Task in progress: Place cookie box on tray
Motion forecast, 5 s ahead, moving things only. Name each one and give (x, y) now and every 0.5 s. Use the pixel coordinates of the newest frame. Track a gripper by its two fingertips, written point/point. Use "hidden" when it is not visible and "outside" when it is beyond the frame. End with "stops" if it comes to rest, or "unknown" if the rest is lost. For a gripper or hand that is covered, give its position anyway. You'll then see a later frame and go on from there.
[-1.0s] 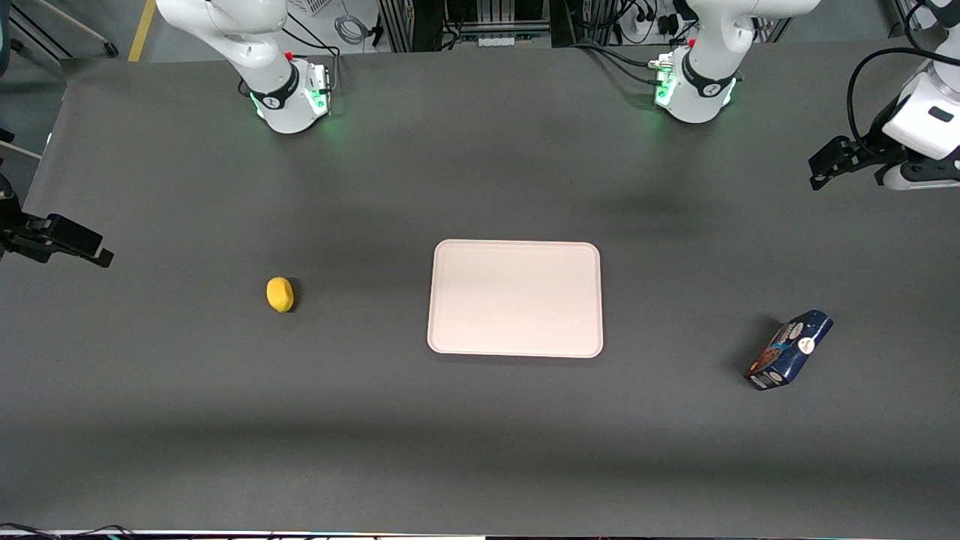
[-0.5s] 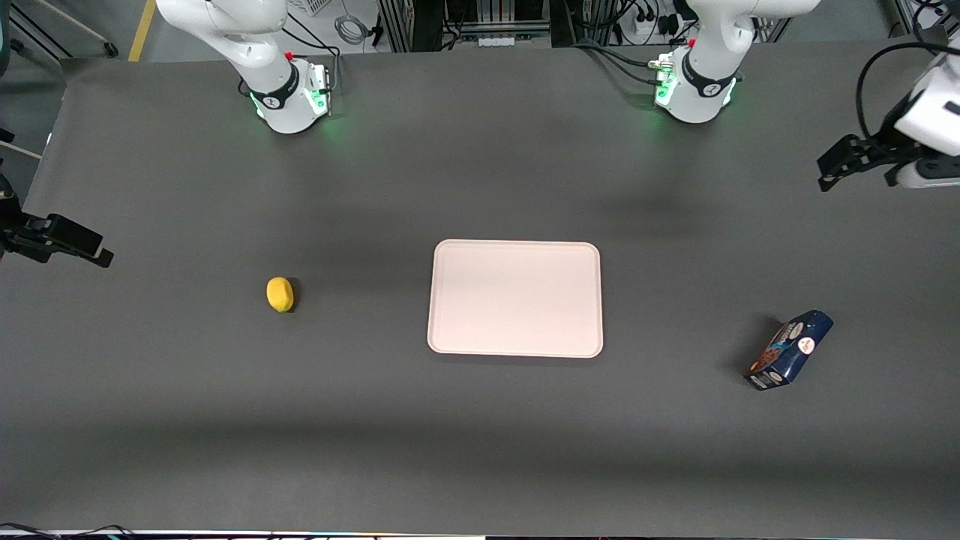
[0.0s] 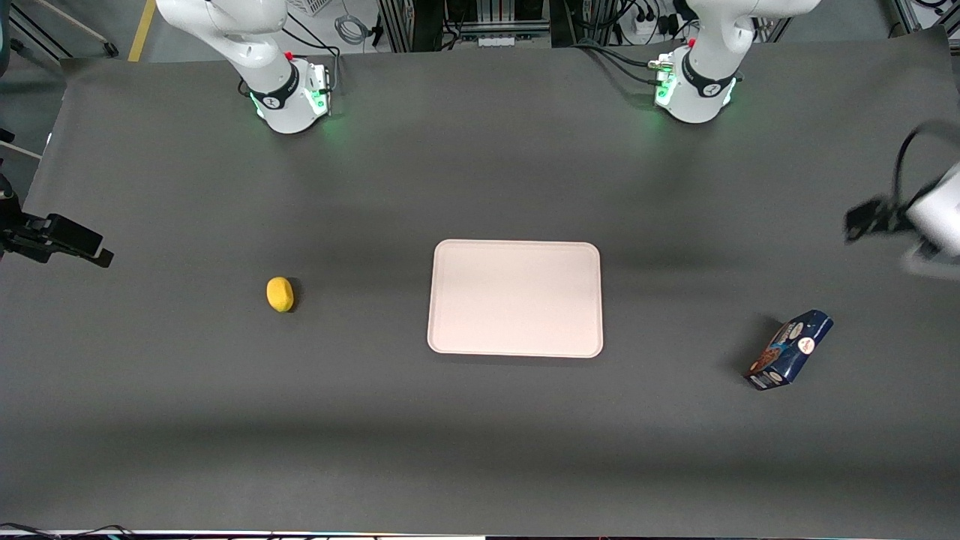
blue cookie box: (789, 349) (789, 349) (789, 349) (789, 349) (792, 348) (832, 330) (870, 258) (702, 223) (604, 274) (591, 287) (590, 292)
right gripper: (847, 220)/(849, 240) (776, 310)/(809, 337) (778, 328)/(809, 355) (781, 339)/(803, 355) (786, 338)/(806, 353) (826, 320)/(843, 333) (870, 249)/(878, 260) (702, 214)/(705, 227) (598, 272)/(617, 274) (582, 285)/(603, 286) (579, 289)/(603, 291)

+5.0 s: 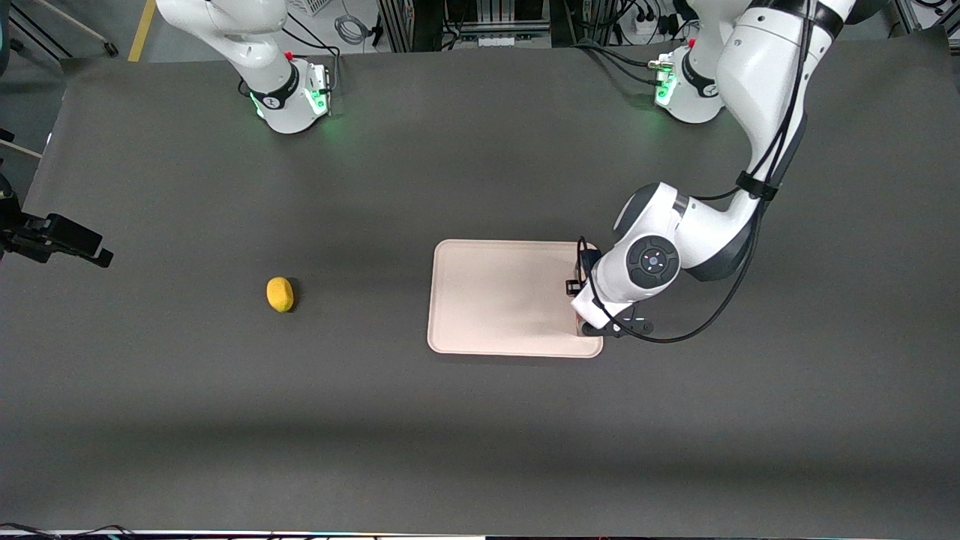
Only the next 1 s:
right gripper: (579, 289)/(603, 291) (612, 270)/(644, 276) (738, 177)/(754, 195)

